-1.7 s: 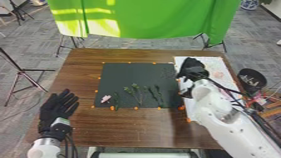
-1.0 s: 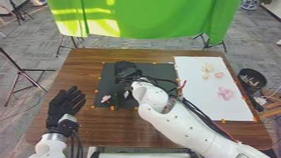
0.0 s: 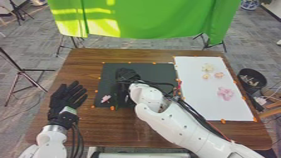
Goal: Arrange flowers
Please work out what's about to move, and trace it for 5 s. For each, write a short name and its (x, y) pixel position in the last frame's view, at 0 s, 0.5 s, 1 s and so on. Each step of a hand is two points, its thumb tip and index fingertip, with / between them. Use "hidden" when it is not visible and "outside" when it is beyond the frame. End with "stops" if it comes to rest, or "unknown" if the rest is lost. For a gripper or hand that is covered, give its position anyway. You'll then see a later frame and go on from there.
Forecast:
large pink flower: (225, 93) (225, 93) hidden (225, 93) (225, 94) (210, 89) (187, 81) (155, 78) (130, 76) (134, 79) (134, 87)
left robot hand: (86, 95)/(86, 90) (83, 96)/(83, 91) (78, 98)/(77, 92) (75, 98)/(74, 92) (76, 98)/(76, 93) (77, 100)/(77, 94) (77, 101)/(77, 96) (81, 99)/(81, 94) (85, 97)/(84, 91) (83, 98)/(83, 92) (82, 99)/(82, 93)
right robot hand: (119, 89)/(118, 85) (119, 80)/(120, 68) (160, 69)/(163, 54) (218, 80)/(225, 66) (225, 96)/(230, 85) (210, 97)/(212, 88) (188, 87)/(188, 82) (158, 82)/(157, 78) (133, 80)/(131, 74) (138, 82)/(135, 76) (138, 88)/(134, 80)

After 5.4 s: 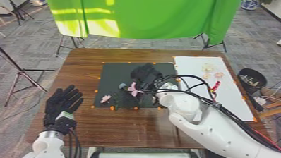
right robot hand: (139, 89)/(131, 77) (177, 70)/(177, 58) (191, 77)/(190, 68) (205, 83)/(202, 78) (205, 86)/(203, 81) (197, 83)/(194, 80) (173, 83)/(170, 80) (156, 87)/(153, 84) (147, 92)/(145, 89) (141, 95)/(140, 91) (143, 93)/(142, 86)

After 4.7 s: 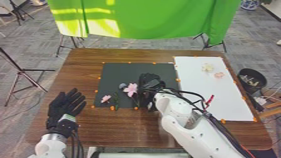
peach flower: (219, 75) (219, 75) (219, 75) hidden hidden (210, 83) (192, 76) (170, 79) (156, 85) (156, 89) (159, 90)
left robot hand: (86, 102)/(84, 97) (85, 103)/(84, 98) (84, 104)/(83, 98) (82, 104)/(81, 98) stops
right robot hand: (141, 95)/(140, 90) (144, 92)/(143, 84) (158, 89)/(157, 80) (188, 87)/(187, 80) (219, 84)/(216, 79) (214, 87)/(212, 83) (196, 80)/(195, 75) (175, 82)/(173, 78) (161, 87)/(158, 82) (160, 90)/(157, 85) (161, 90)/(158, 82)

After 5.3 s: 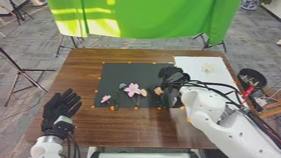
cream-white lily: (208, 68) (208, 68) (208, 68) (205, 70) (202, 72) (191, 72) (170, 71) (170, 80) (170, 89) (167, 95) (168, 96)
left robot hand: (81, 103)/(80, 97) (84, 99)/(82, 94) (89, 92)/(87, 87) (88, 95)/(86, 89) (88, 98)/(85, 92) (85, 98)/(83, 92) (79, 96)/(77, 91) (78, 98)/(76, 92) stops
right robot hand: (162, 88)/(159, 76) (195, 62)/(197, 51) (217, 68)/(222, 57) (211, 75)/(213, 66) (203, 77)/(203, 70) (192, 78)/(193, 71) (171, 77)/(174, 69) (173, 85)/(174, 77) (174, 93)/(174, 85) (173, 97)/(169, 87) (174, 95)/(170, 78)

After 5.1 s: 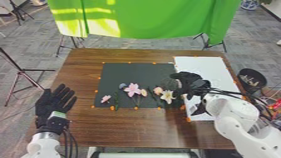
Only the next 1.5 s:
left robot hand: (76, 97)/(74, 91) (71, 89)/(65, 83) (66, 82)/(58, 76) (65, 80)/(59, 73)
right robot hand: (174, 94)/(170, 76) (187, 70)/(187, 50) (192, 59)/(195, 41) (188, 63)/(192, 44)

